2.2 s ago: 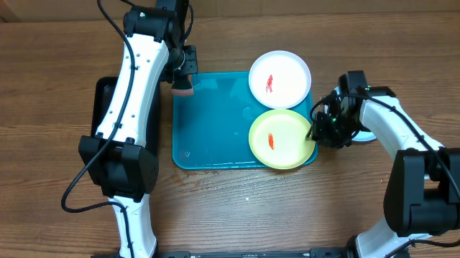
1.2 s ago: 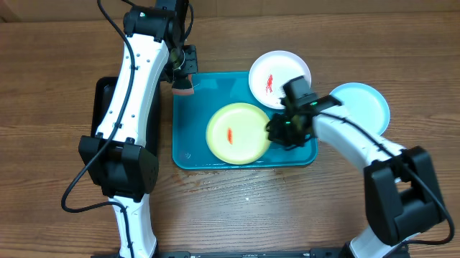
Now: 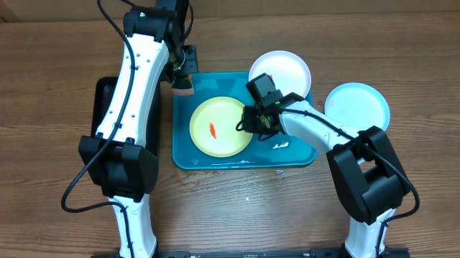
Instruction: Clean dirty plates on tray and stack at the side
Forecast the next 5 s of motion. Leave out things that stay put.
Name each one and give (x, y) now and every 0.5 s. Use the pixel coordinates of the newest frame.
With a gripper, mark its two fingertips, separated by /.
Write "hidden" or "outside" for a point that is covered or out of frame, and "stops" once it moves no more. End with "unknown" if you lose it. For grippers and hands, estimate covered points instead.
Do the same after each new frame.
pink and green sponge: (183, 87) (191, 98) (200, 107) (212, 114) (223, 121) (210, 122) (212, 127) (212, 121) (210, 124) (212, 126) (211, 123)
robot's left gripper: (183, 77)/(183, 77) (187, 88)/(187, 87) (207, 108)/(207, 108) (210, 122)/(210, 122) (226, 117)/(227, 117) (202, 113)/(202, 113) (209, 125)/(209, 125) (222, 109)/(223, 109) (198, 120)/(199, 120) (223, 118)/(223, 118) (201, 112)/(201, 112)

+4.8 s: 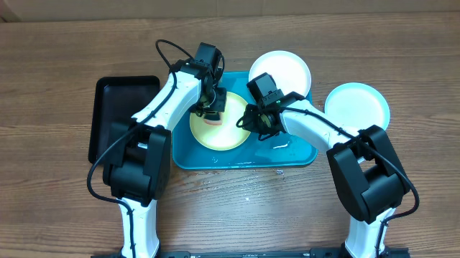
yellow plate: (221, 121) (221, 122) (221, 121) (221, 120) (225, 127) (257, 115) (287, 105) (286, 97) (296, 86) (296, 85) (301, 91)
pink and green sponge: (213, 117) (208, 132) (205, 117) (202, 102) (193, 92) (195, 100) stops
robot's left gripper: (212, 109)/(212, 109) (210, 126)/(210, 126) (219, 111)/(219, 111) (200, 91)/(200, 91) (192, 82)/(193, 82) (194, 91)/(194, 91) stops
robot's right gripper: (253, 124)/(253, 124) (253, 124)/(253, 124) (253, 124)/(253, 124) (253, 124)/(253, 124) (258, 125)/(258, 125) (292, 113)/(292, 113) (314, 114)/(314, 114) (313, 109)/(313, 109) (329, 106)/(329, 106) (315, 110)/(315, 110) (338, 96)/(338, 96)

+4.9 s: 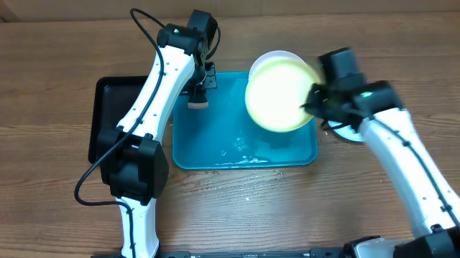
yellow plate: (283, 95) (372, 79) (362, 106) (357, 111) stops
white plate: (280, 80) (280, 80) (280, 80) (280, 80) (280, 80) (277, 87) (264, 120) (261, 122) (261, 122) (256, 121) (242, 116)
robot's right gripper: (322, 103)/(322, 103) (396, 109)/(396, 109) (383, 124)/(388, 130) (356, 96)/(364, 104) (301, 91)/(309, 96) (296, 109)/(303, 114) (279, 144)/(287, 146) (275, 122)/(295, 121) (283, 119)/(296, 119) (286, 120)/(289, 120) (268, 115)/(268, 115)

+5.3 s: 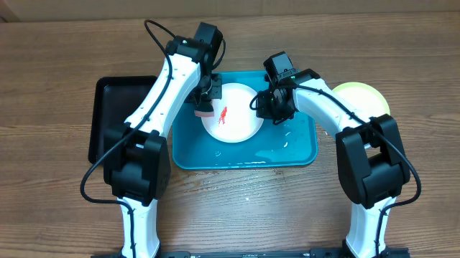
white plate: (232, 113) (226, 120) (226, 120) (226, 120) (225, 120) stops
pink and green sponge: (204, 109) (209, 119) (208, 128) (222, 123) (206, 126) (222, 129) (217, 124) (210, 130) (208, 135) (204, 134) (214, 128)
robot's left gripper: (206, 101)/(206, 101) (211, 111)/(211, 111) (212, 120)/(212, 120) (228, 114)/(228, 114) (203, 117)/(204, 117) (222, 129)/(222, 129) (217, 112)/(217, 112) (202, 126)/(202, 126) (226, 120)/(226, 120) (201, 115)/(201, 115) (218, 125)/(218, 125)
robot's right gripper: (264, 114)/(264, 114) (258, 118)/(258, 118) stops

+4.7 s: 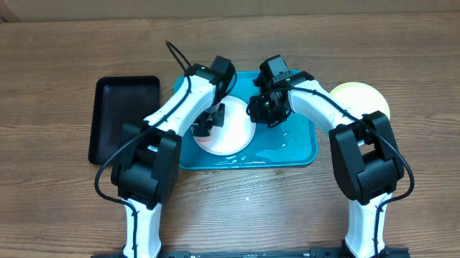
white plate: (224, 125) (224, 122) (224, 122) (224, 123) (224, 121) (224, 122) (226, 124) (227, 126) (255, 105) (274, 89) (285, 73)
pink and green sponge: (203, 133) (222, 124) (205, 128) (224, 133) (210, 121) (201, 112) (193, 104) (185, 96) stops
robot's left gripper: (201, 127)/(202, 127) (225, 115)/(225, 115) (204, 122)/(205, 122) (228, 125)/(228, 125) (207, 106)/(207, 106) (219, 128)/(219, 128) (225, 104)/(225, 104) (185, 87)/(185, 87) stops
robot's right gripper: (255, 118)/(255, 118) (255, 118)/(256, 118) (255, 118)/(256, 118) (255, 118)/(256, 118) (255, 118)/(256, 118) (255, 118)/(256, 118) (255, 118)/(256, 118) (257, 122)/(257, 122) (289, 105)/(290, 105) (307, 90)/(307, 90) (313, 81)/(313, 81)

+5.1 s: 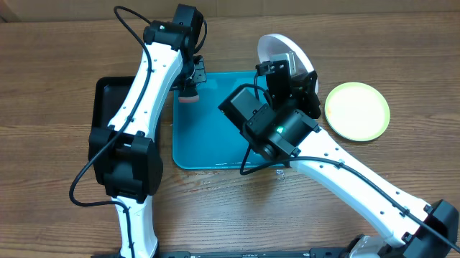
white plate: (287, 70) (291, 60) (285, 64) (276, 97) (319, 94) (362, 97) (360, 110) stops
pink and green sponge: (188, 95) (189, 95) (189, 95) (189, 95) (189, 95) (189, 95) (183, 96) (161, 100) (135, 105) (136, 116) (135, 117)
robot's left gripper: (187, 85)/(187, 85) (188, 85)/(188, 85) (188, 85)/(188, 85) (188, 85)/(188, 85) (188, 85)/(188, 85) (188, 85)/(188, 85) (188, 85)/(188, 85) (169, 88)/(169, 88) (130, 100)/(130, 100) (124, 113)/(139, 109) (110, 101)/(133, 97)
robot's right gripper: (314, 79)/(314, 79) (316, 75)/(316, 75) (310, 78)/(310, 78) (305, 112)/(305, 112) (358, 105)/(358, 105) (393, 124)/(393, 124) (381, 128)/(390, 137) (366, 105)/(390, 125) (325, 94)/(355, 108) (323, 95)/(353, 109) (325, 93)/(356, 106)

